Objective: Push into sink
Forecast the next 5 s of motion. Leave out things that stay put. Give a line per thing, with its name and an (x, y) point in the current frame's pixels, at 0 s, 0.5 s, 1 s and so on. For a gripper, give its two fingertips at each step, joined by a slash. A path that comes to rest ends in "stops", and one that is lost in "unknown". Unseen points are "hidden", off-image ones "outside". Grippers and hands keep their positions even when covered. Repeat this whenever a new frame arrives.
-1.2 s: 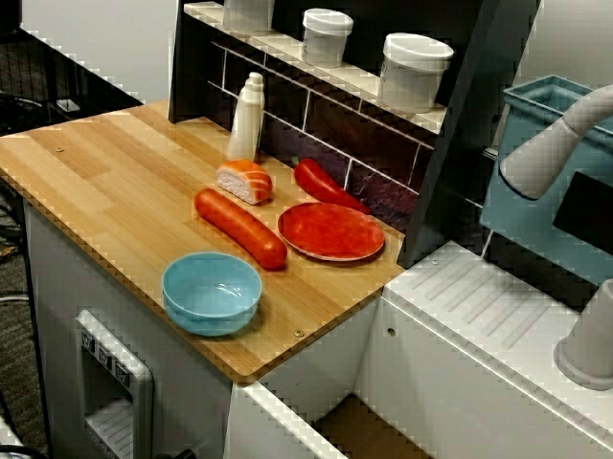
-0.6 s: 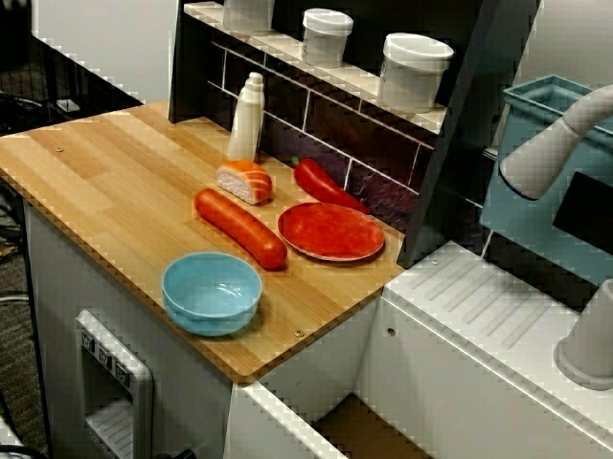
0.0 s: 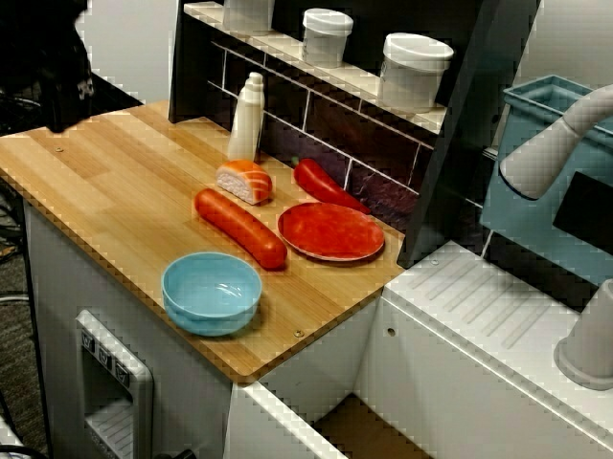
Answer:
light blue bowl: (212, 293) (212, 293) (212, 293) (212, 293) (212, 293) (212, 293) (212, 293) (212, 293) (215, 293) (223, 293) (231, 294)
black robot gripper: (61, 128)/(19, 90) (69, 163)/(29, 124) (61, 211)/(27, 168) (58, 246)/(26, 199) (79, 251)/(50, 203) (103, 258)/(75, 209) (92, 280)/(68, 229) (101, 294)/(75, 242) (130, 291)/(102, 241) (133, 277)/(104, 230) (135, 263)/(106, 218)

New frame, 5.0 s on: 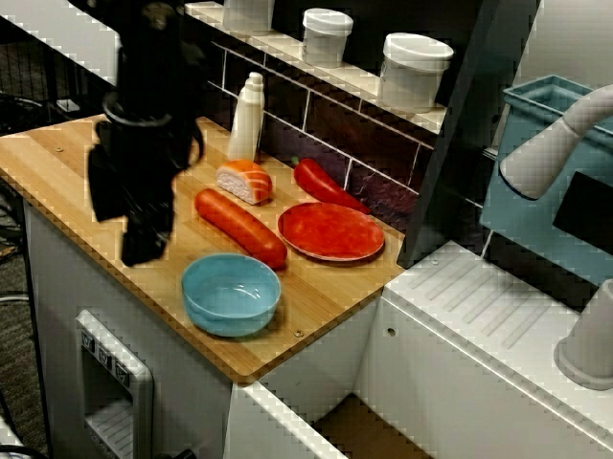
light blue bowl: (231, 294) (231, 294) (239, 296) (250, 299) (257, 300) (257, 300) (257, 300) (276, 310) (308, 326) (401, 445) (411, 457)
black robot gripper: (135, 263)/(106, 218) (126, 261)/(96, 218) (147, 270)/(114, 228) (176, 281)/(140, 240) (195, 290)/(157, 249) (180, 270)/(143, 230) (169, 252)/(133, 214) (191, 284)/(155, 243) (221, 327)/(184, 284) (278, 401)/(234, 350) (278, 405)/(234, 354)

